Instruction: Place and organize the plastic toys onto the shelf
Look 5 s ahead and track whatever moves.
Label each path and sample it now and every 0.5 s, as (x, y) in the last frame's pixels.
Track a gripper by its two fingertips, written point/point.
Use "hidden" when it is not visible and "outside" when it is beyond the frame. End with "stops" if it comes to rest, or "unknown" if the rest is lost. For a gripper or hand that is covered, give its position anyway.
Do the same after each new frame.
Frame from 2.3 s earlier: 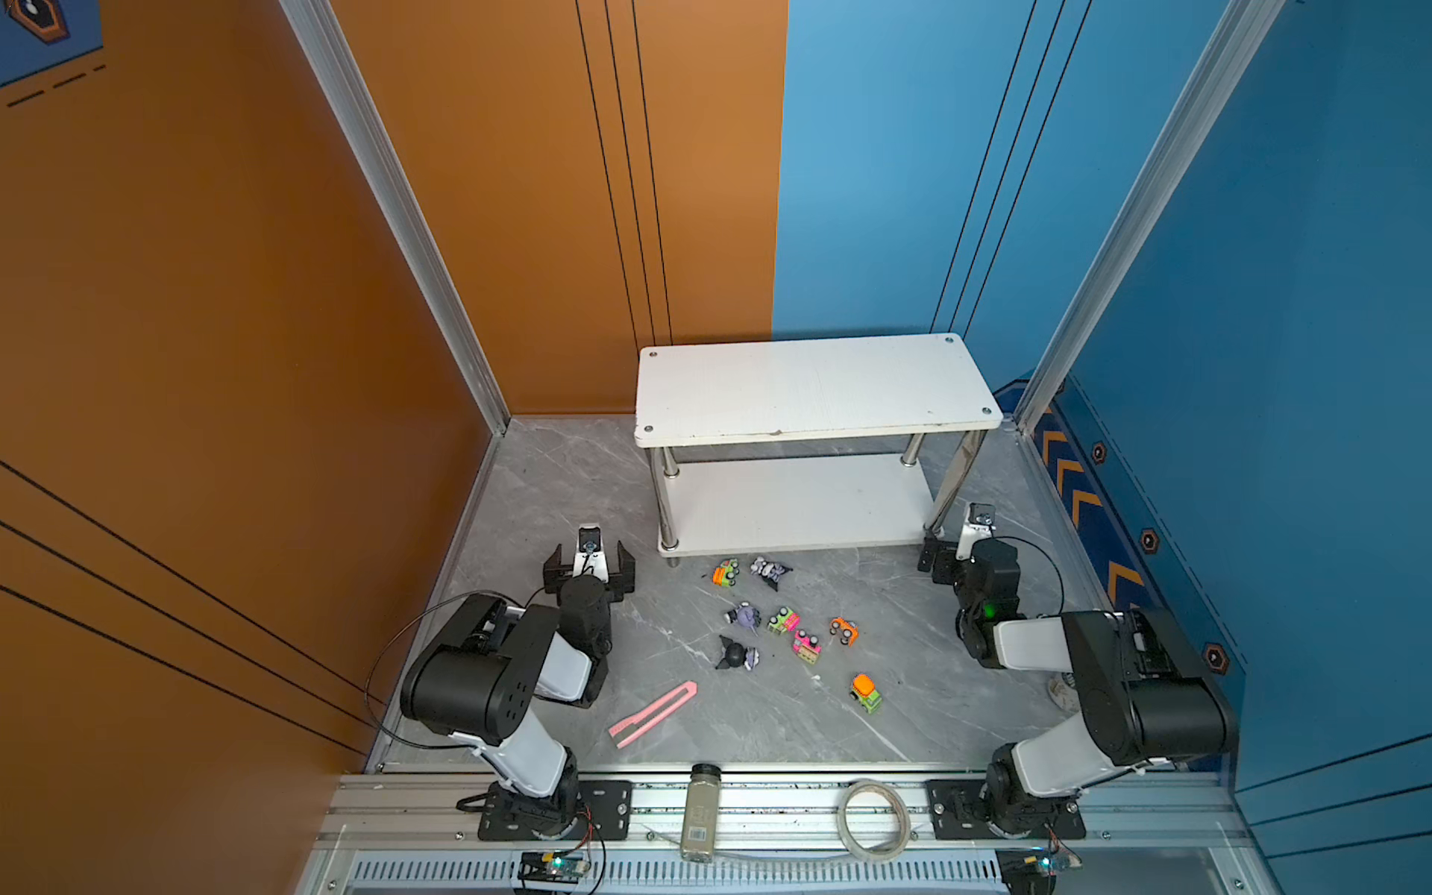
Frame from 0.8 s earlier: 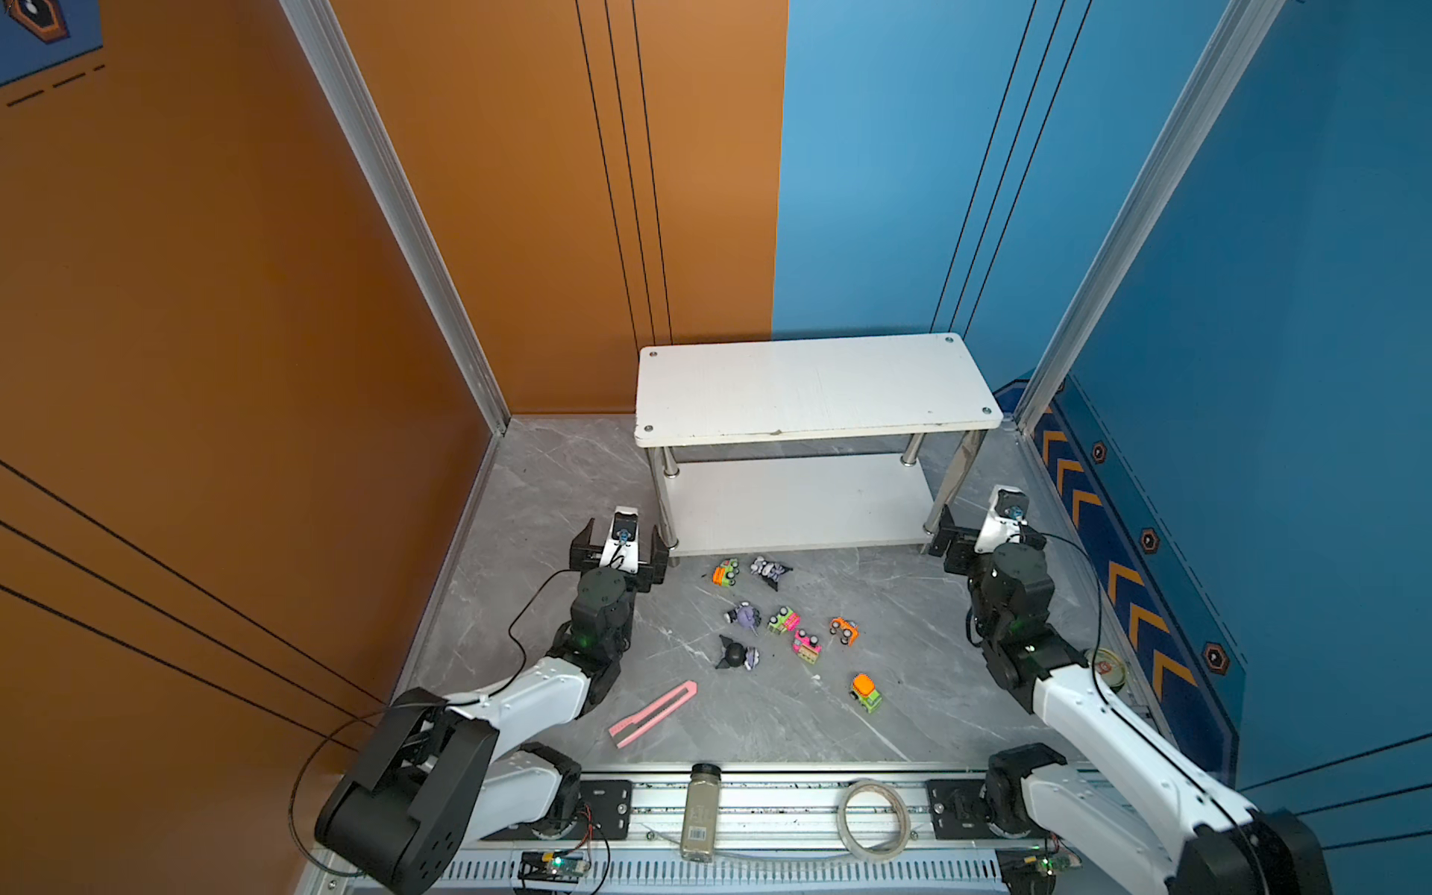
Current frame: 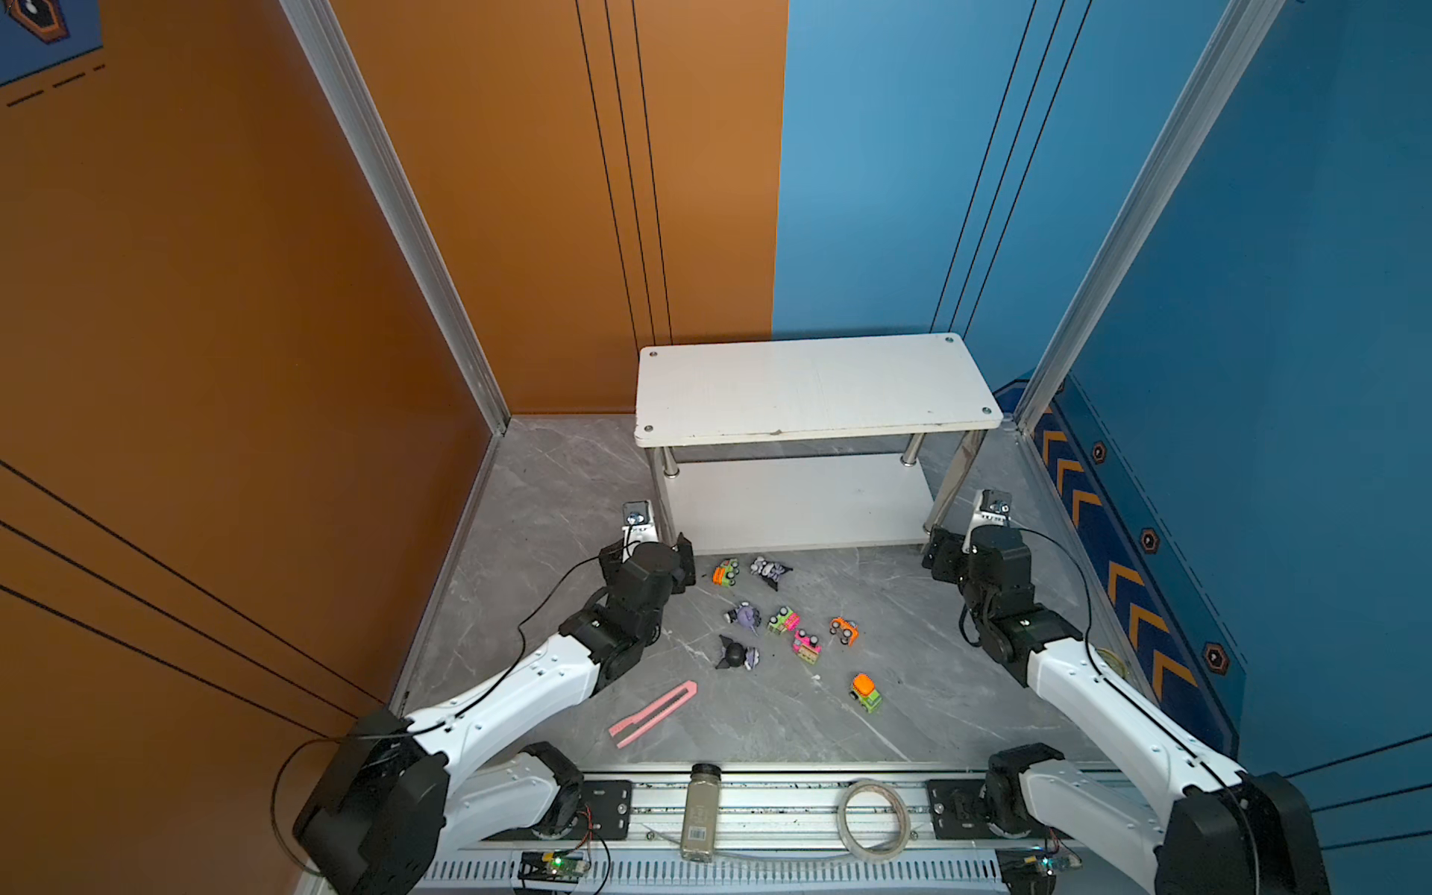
robot's left gripper: (628, 542)/(680, 537) (655, 498)/(696, 497) (661, 478)/(705, 476) (668, 509)/(724, 511) (705, 546)/(732, 549) (705, 554)/(733, 556) (722, 544)/(751, 547) (755, 544)/(789, 554) (745, 552)/(775, 562) stops
robot's right gripper: (933, 529)/(981, 539) (910, 504)/(949, 510) (890, 495)/(929, 498) (854, 560)/(866, 558) (799, 570)/(800, 570) (778, 574)/(779, 574) (780, 555)/(782, 554) (835, 559)/(839, 559) (851, 565)/(857, 565) stops

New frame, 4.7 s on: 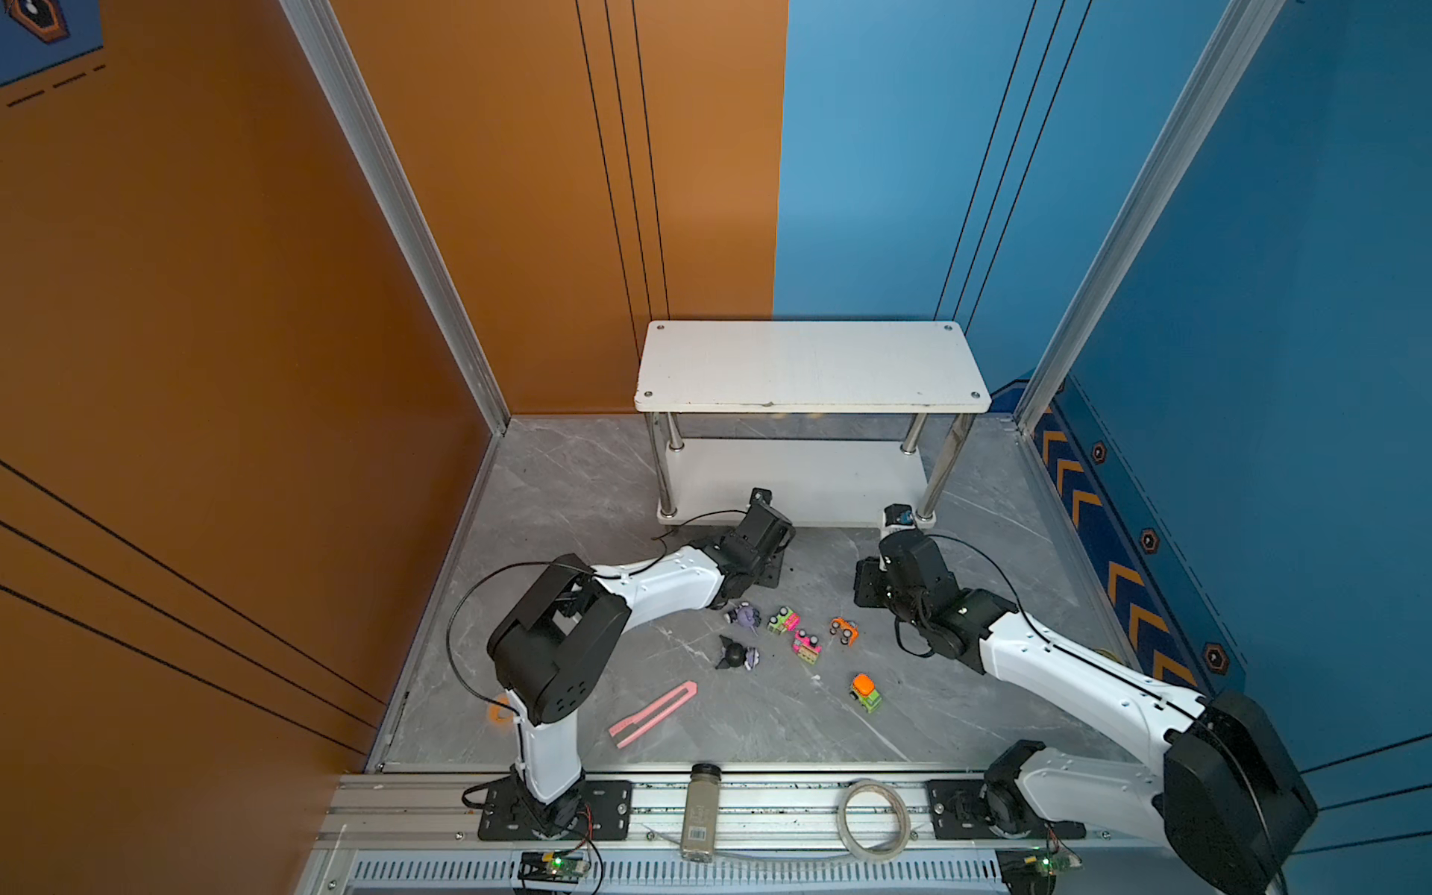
robot's left gripper: (752, 553)/(770, 557) (754, 569)/(772, 572) (757, 572)/(789, 579) (723, 534)/(762, 537) (694, 533)/(733, 533) (698, 537)/(733, 538) (737, 572)/(775, 581) (755, 574)/(790, 584) (764, 579)/(791, 588) (771, 578)/(785, 583) (793, 569)/(807, 581)
robot's right gripper: (857, 566)/(864, 567) (851, 575)/(858, 575) (820, 578)/(833, 578) (785, 582)/(786, 582) (780, 589)/(781, 589) (784, 563)/(786, 563) (817, 556)/(831, 557) (819, 559)/(845, 563) (823, 564)/(850, 567) (820, 567)/(849, 571) (815, 543)/(849, 567)

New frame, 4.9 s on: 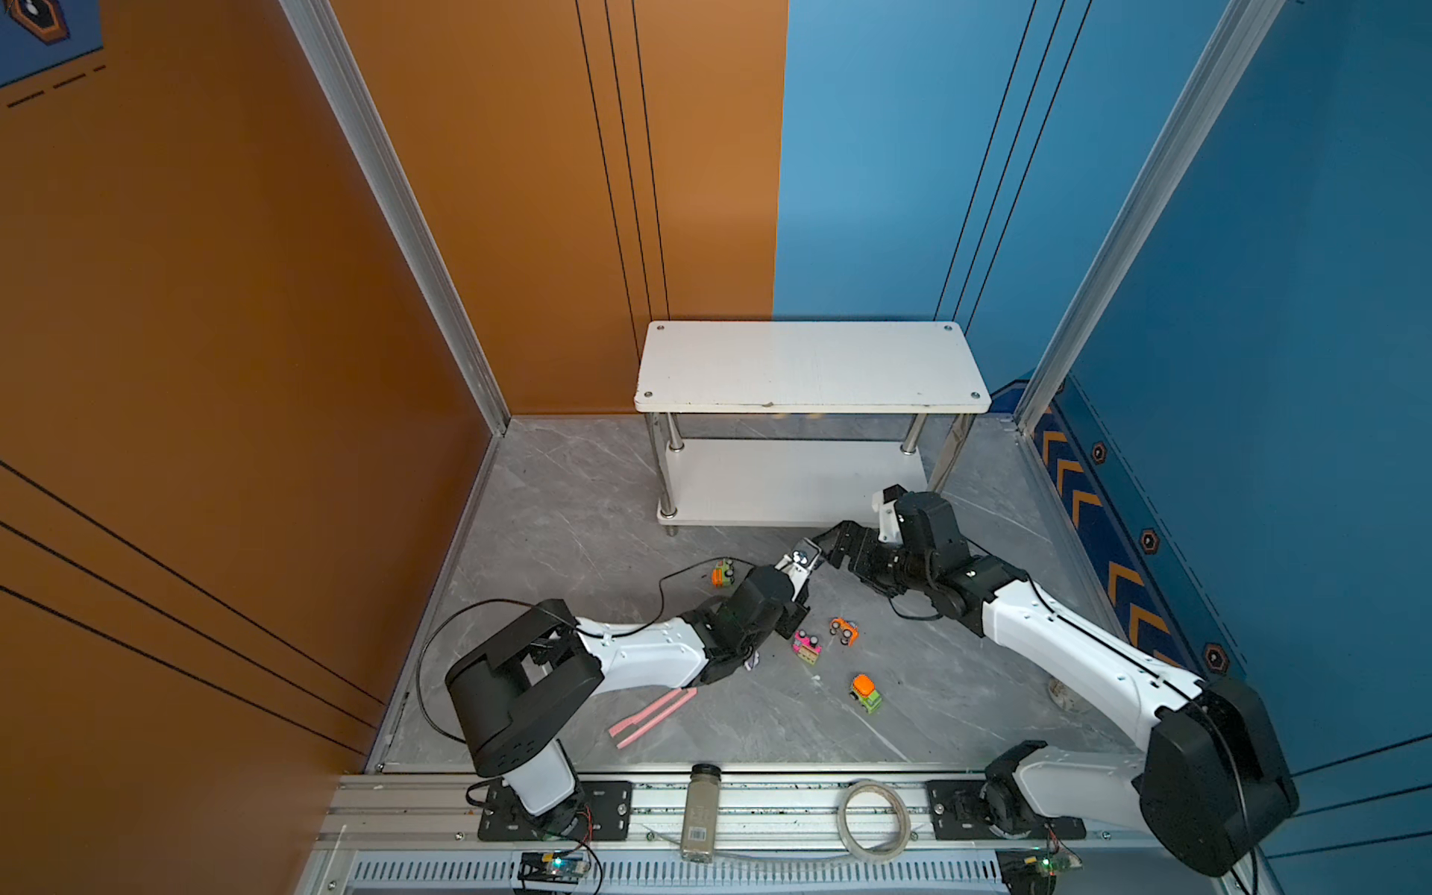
robot's left gripper: (792, 570)/(806, 581) (807, 555)/(821, 568) (814, 563)/(827, 576) (816, 565)/(827, 579) (814, 559)/(827, 573) (763, 526)/(818, 560) (720, 525)/(777, 549) (722, 533)/(777, 558) stops
robot's right gripper: (811, 543)/(847, 565) (815, 540)/(844, 566) (811, 530)/(833, 552) (815, 551)/(831, 564) (814, 546)/(830, 556) (837, 524)/(860, 525) (851, 513)/(874, 508) (863, 490)/(885, 487) (855, 489)/(877, 484) (850, 490)/(871, 483) (843, 492)/(875, 481)

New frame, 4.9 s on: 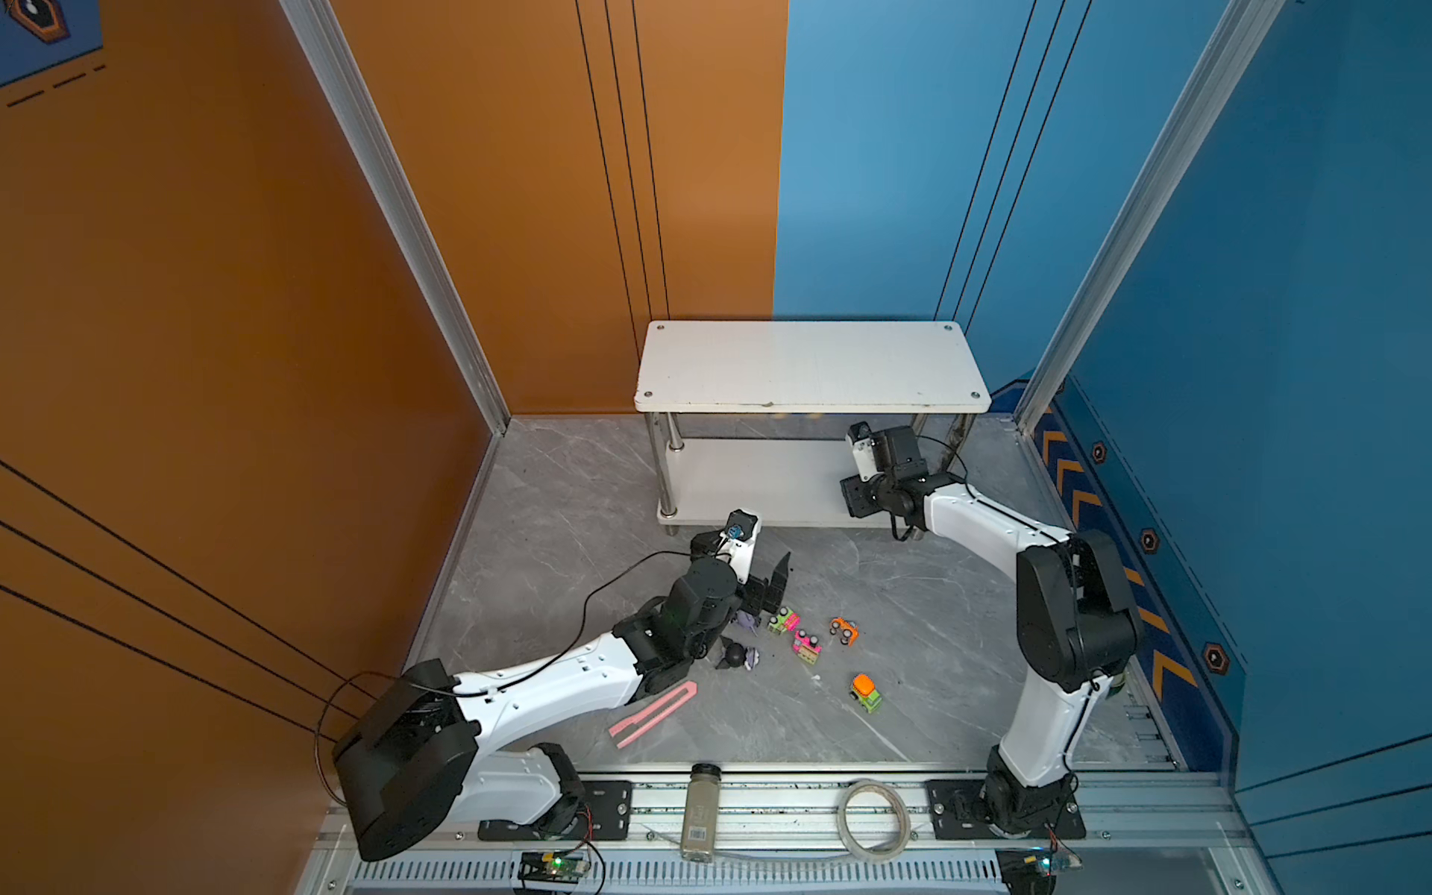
robot's left gripper: (732, 531)/(786, 555) (734, 532)/(789, 558) (719, 545)/(773, 570) (710, 561)/(722, 564) (696, 571)/(699, 571) (668, 568)/(671, 569) (656, 573)/(663, 573) (655, 570)/(662, 570) (656, 571)/(663, 571) (651, 560)/(687, 559) (686, 532)/(730, 547)
robot's right gripper: (845, 492)/(874, 482) (849, 499)/(885, 489) (849, 539)/(887, 531) (820, 570)/(822, 569) (733, 616)/(735, 615) (735, 645)/(736, 644) (724, 678)/(747, 651) (712, 665)/(736, 638) (721, 644)/(733, 633) (724, 625)/(734, 617) (755, 535)/(762, 533)

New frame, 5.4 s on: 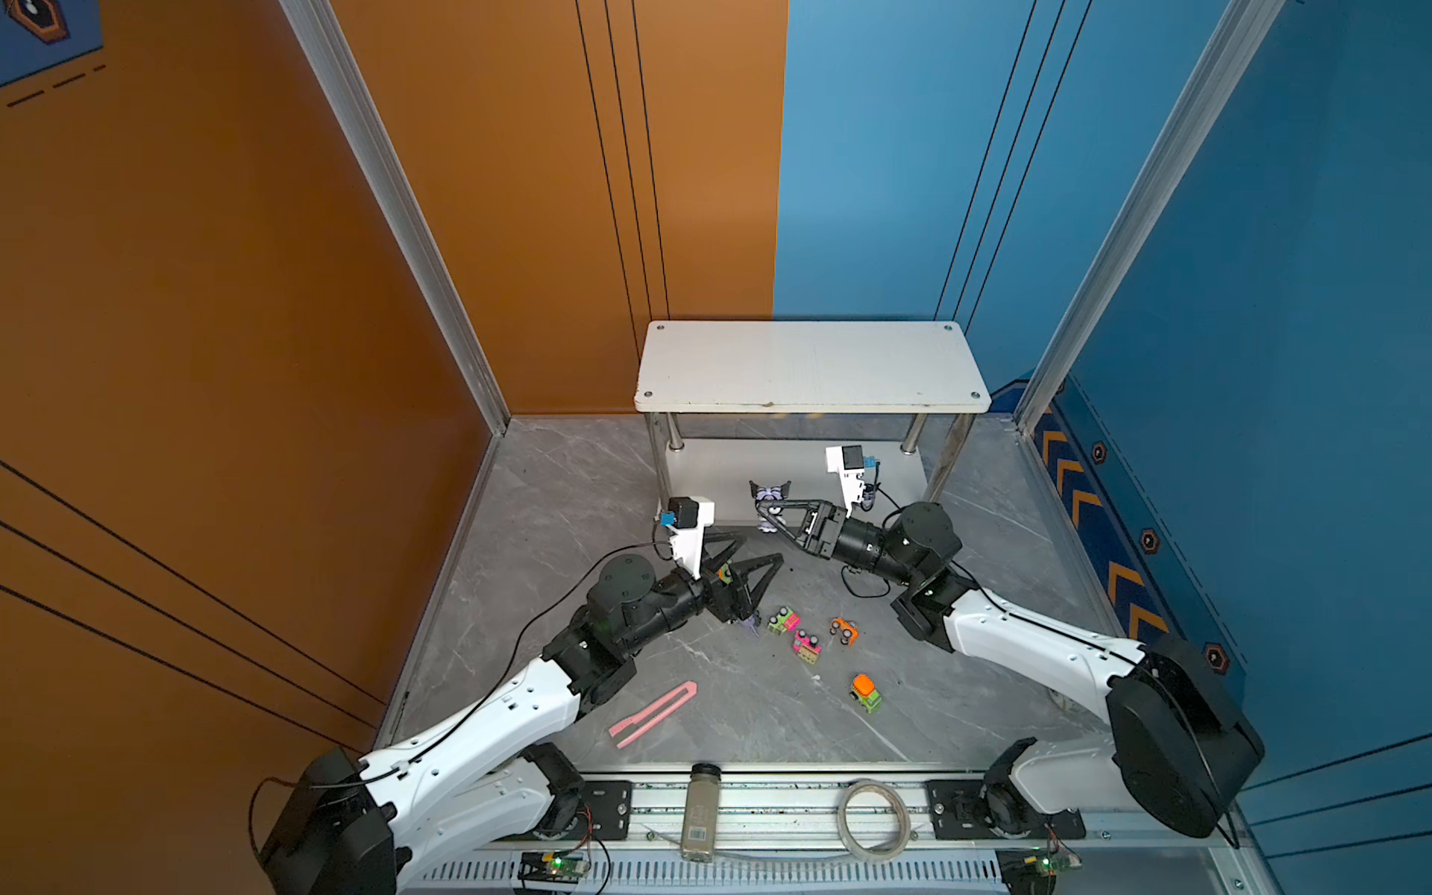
black figurine with purple bow: (770, 503) (774, 498) (784, 493) (788, 490) (788, 492) (786, 494) (782, 493) (780, 491) (777, 500) (768, 538) (753, 601)
robot's left gripper: (746, 537)/(781, 559) (768, 517)/(779, 524) (772, 512)/(781, 518) (787, 516)/(796, 524) (794, 524)/(795, 525) (783, 520)/(793, 529) (781, 516)/(793, 529) (781, 519)/(785, 523) (762, 503)/(775, 519) (753, 490)/(767, 509) (707, 496)/(726, 505)
robot's right gripper: (760, 507)/(760, 508) (766, 504)/(766, 505) (772, 500)/(771, 501) (777, 495)/(776, 496) (775, 495)/(774, 495) (774, 500)/(772, 498) (772, 502)/(770, 500) (768, 495)/(766, 493) (769, 505)/(768, 502) (764, 518)/(762, 515) (738, 598)/(746, 590)

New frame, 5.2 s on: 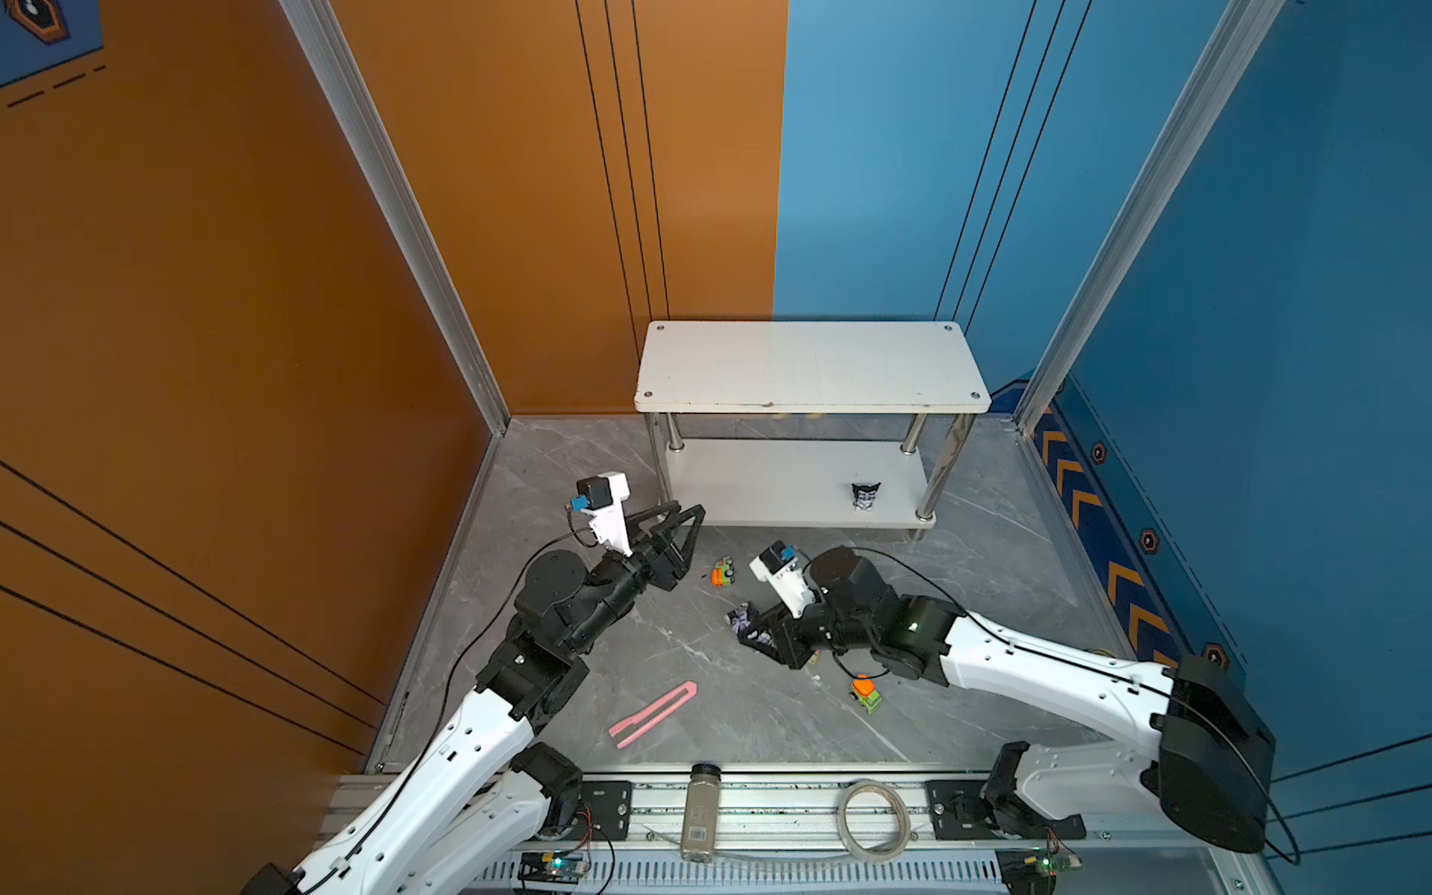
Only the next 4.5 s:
black figurine with purple bow: (747, 626) hidden hidden hidden (766, 655) (770, 629) (775, 569) (780, 536) (781, 543) (783, 563)
robot's left gripper: (678, 504)/(701, 509) (662, 512)/(688, 513) (653, 528)/(681, 525) (651, 535)/(681, 531) (655, 539)/(685, 534) (663, 542)/(692, 538) (724, 538)/(759, 557) (774, 533)/(788, 546) (784, 528)/(793, 537) (774, 544)/(786, 560)
robot's right gripper: (741, 636)/(751, 627) (752, 692)/(762, 679) (757, 678)/(767, 665) (753, 678)/(772, 656) (768, 677)/(779, 665) (772, 660)/(782, 650) (778, 566)/(786, 559) (771, 566)/(777, 558) (771, 569)/(782, 553) (810, 553)/(832, 543)

